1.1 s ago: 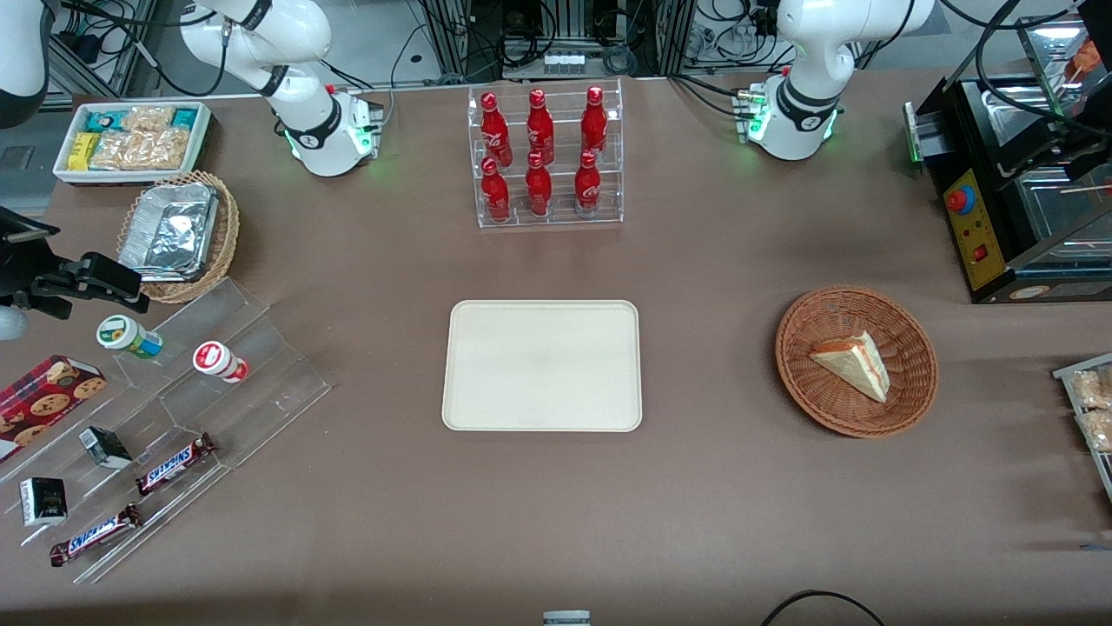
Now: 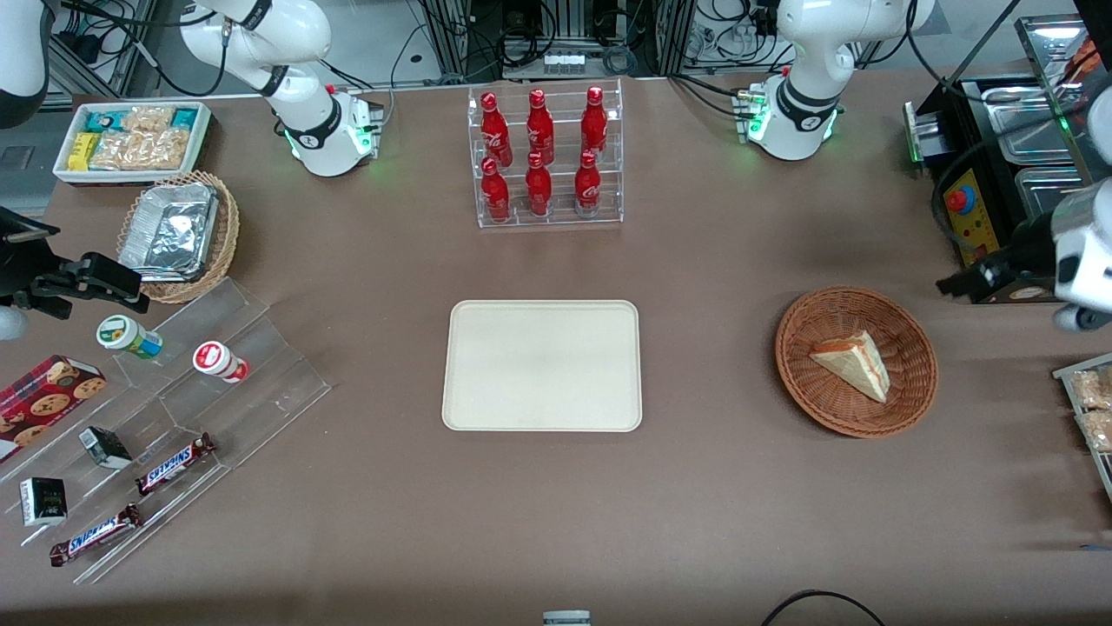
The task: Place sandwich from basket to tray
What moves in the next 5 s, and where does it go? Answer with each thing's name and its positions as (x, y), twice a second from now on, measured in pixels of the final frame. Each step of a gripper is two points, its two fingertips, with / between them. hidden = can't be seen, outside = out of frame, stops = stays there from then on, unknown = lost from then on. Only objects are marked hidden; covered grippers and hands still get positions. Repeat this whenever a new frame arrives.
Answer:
triangular sandwich: (855, 363) (855, 363) (855, 363) (855, 363) (855, 363) (855, 363) (853, 364) (852, 353) (818, 333) (735, 327) (652, 341)
gripper: (943, 287)/(992, 259) (905, 346)/(933, 306) (877, 353)/(893, 313) (866, 356)/(882, 316) (857, 362)/(872, 323) (845, 363)/(859, 327) (844, 355)/(849, 342) (835, 346)/(841, 335) (829, 309)/(838, 298) (721, 290)/(734, 282) (635, 304)/(649, 298)

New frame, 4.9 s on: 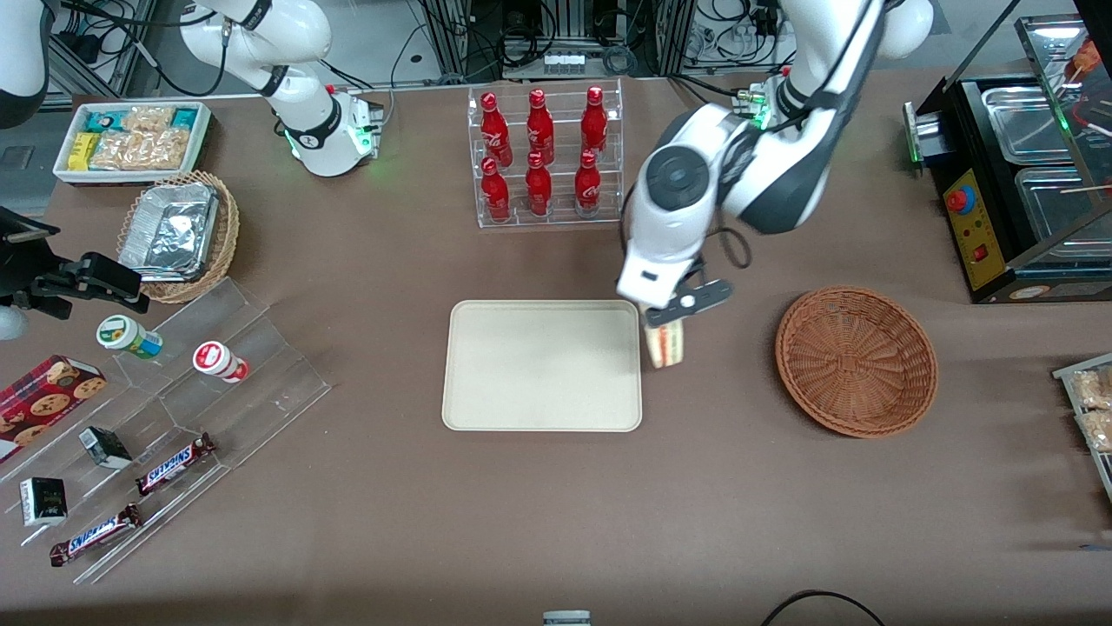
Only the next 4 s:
triangular sandwich: (664, 337) (612, 356) (588, 357) stops
gripper: (649, 297)/(663, 292) (602, 322)/(615, 318) (580, 327)/(593, 325) (587, 334)/(600, 332) (582, 340)/(615, 333) (628, 338)/(680, 317) (704, 310)/(760, 284) (798, 278)/(858, 255) (864, 253)/(924, 234)

